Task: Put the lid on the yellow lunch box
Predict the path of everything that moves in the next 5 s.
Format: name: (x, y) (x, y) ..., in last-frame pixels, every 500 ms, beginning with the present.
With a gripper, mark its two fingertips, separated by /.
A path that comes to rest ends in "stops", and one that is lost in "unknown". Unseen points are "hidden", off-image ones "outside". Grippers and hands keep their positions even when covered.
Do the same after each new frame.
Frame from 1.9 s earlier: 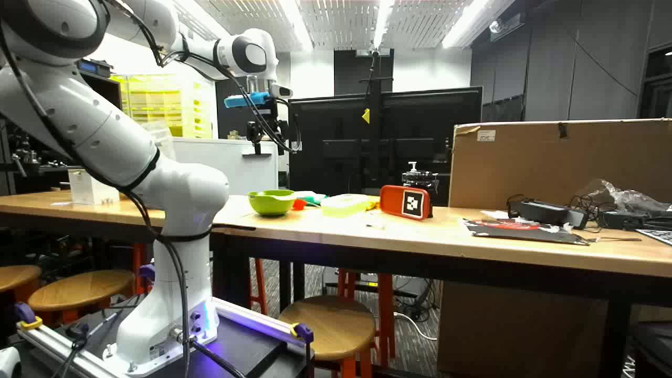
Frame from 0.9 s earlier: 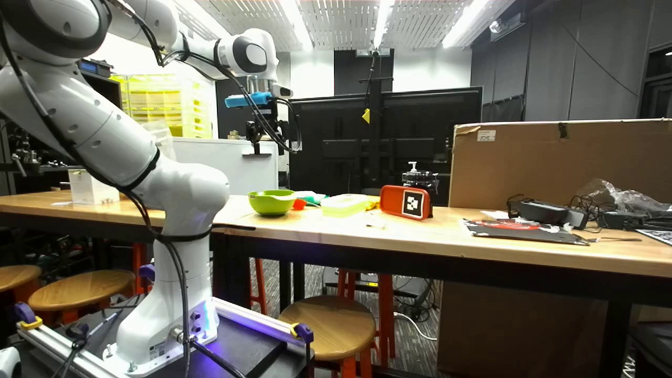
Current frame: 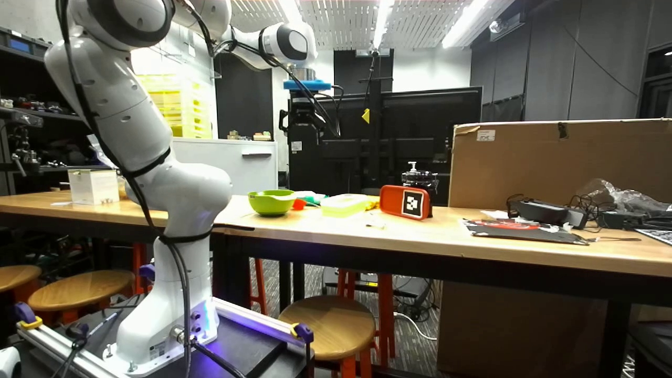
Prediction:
gripper: (318, 145)/(291, 145) (320, 144)/(294, 144) (324, 150)/(298, 150) (334, 155)/(312, 155) (352, 150)/(332, 150) (352, 151)/(333, 150) (358, 161)/(341, 161) (375, 164)/(361, 165) (385, 164)/(373, 166) (385, 165)/(372, 168) (384, 174)/(372, 175)

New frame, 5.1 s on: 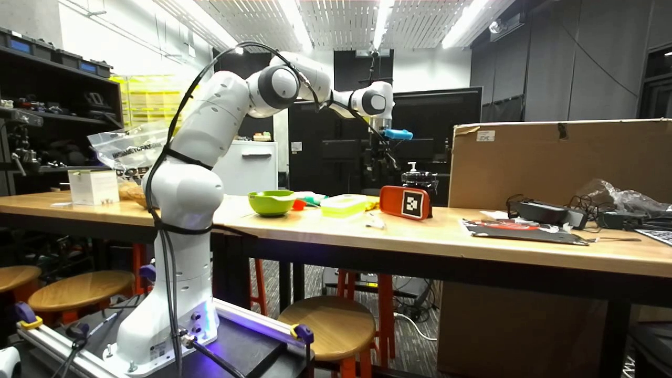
gripper: (384, 174)/(372, 176) (385, 177)/(373, 179) (386, 182)/(375, 184) (387, 185)/(376, 187) (390, 187)/(379, 189) (390, 189)/(378, 191) (389, 193)/(379, 194) (386, 195)/(383, 195) (386, 193)/(385, 194) (388, 189)/(386, 190) (390, 185)/(388, 185)

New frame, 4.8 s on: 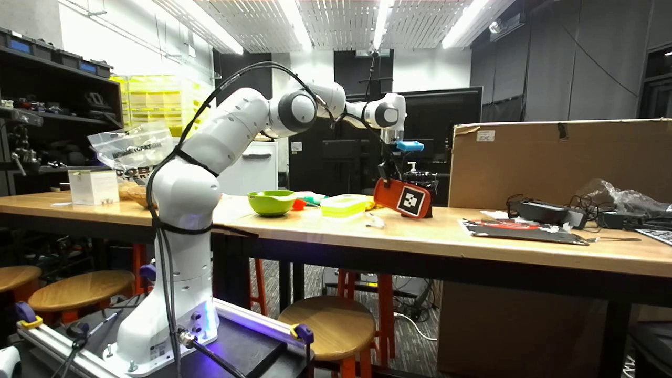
red lid with square marker: (401, 198) (399, 197) (393, 194) (390, 193) (390, 189) (389, 177) (382, 167) (364, 164) (344, 160) (333, 158) (329, 164)
gripper: (389, 187)/(387, 187) (390, 183)/(388, 183) (387, 179)/(385, 179) (387, 177)/(385, 177) (391, 175)/(388, 175) (389, 159)/(387, 159) (384, 150)/(382, 150) (367, 148)/(365, 147) (350, 148)/(348, 146) (340, 148)/(339, 146) (337, 155)/(336, 152)

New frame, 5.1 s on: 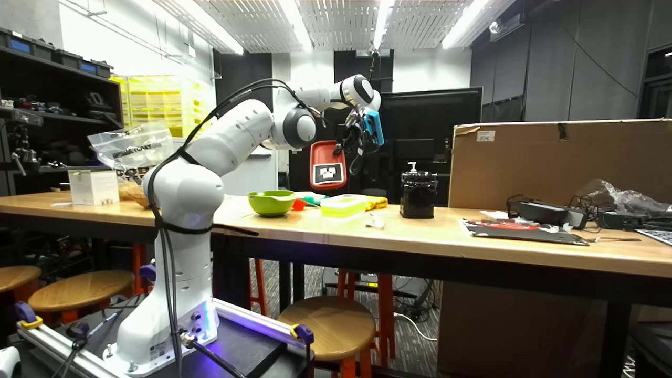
red lid with square marker: (328, 166) (328, 173) (330, 178) (333, 186) (333, 189) (334, 188) (335, 187) (338, 186) (348, 182) (352, 176) (344, 169)
gripper: (336, 157)/(335, 154) (334, 165)/(334, 162) (335, 172)/(335, 169) (339, 178)/(339, 176) (337, 180)/(337, 178) (338, 179)/(338, 176) (338, 178)/(337, 176) (340, 177)/(339, 175) (349, 173)/(349, 171) (354, 163)/(354, 162) (346, 153)/(346, 151)

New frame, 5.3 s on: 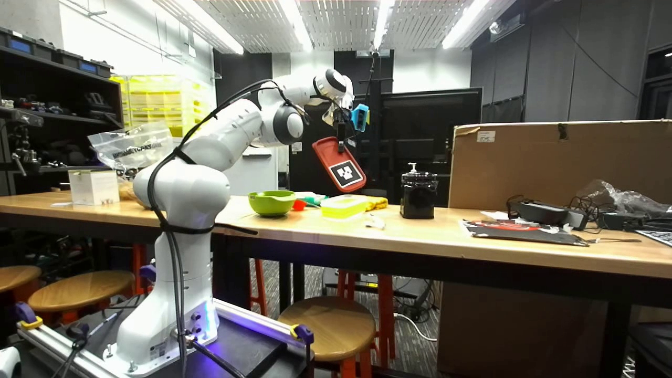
red lid with square marker: (339, 165) (328, 167) (323, 168) (321, 171) (317, 171) (323, 171) (329, 169) (334, 167) (336, 166) (332, 165) (329, 166)
gripper: (341, 153)/(341, 151) (331, 156)/(331, 155) (326, 158)/(327, 157) (324, 162)/(325, 160) (323, 162)/(323, 161) (330, 162)/(329, 162) (337, 159)/(336, 158) (343, 156)/(342, 155) (344, 155)/(343, 154) (341, 154)/(339, 153) (338, 156)/(337, 154)

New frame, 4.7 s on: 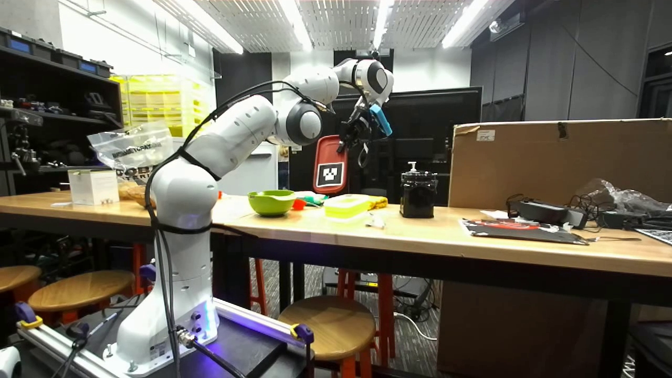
red lid with square marker: (331, 165) (328, 167) (325, 169) (324, 171) (330, 175) (339, 179) (340, 177) (336, 173) (333, 170) stops
gripper: (340, 154)/(338, 153) (337, 157)/(336, 155) (335, 160)/(333, 158) (334, 162)/(332, 160) (339, 166)/(337, 164) (345, 169)/(344, 167) (346, 166)/(344, 165) (341, 162)/(340, 160) (337, 158)/(336, 157) stops

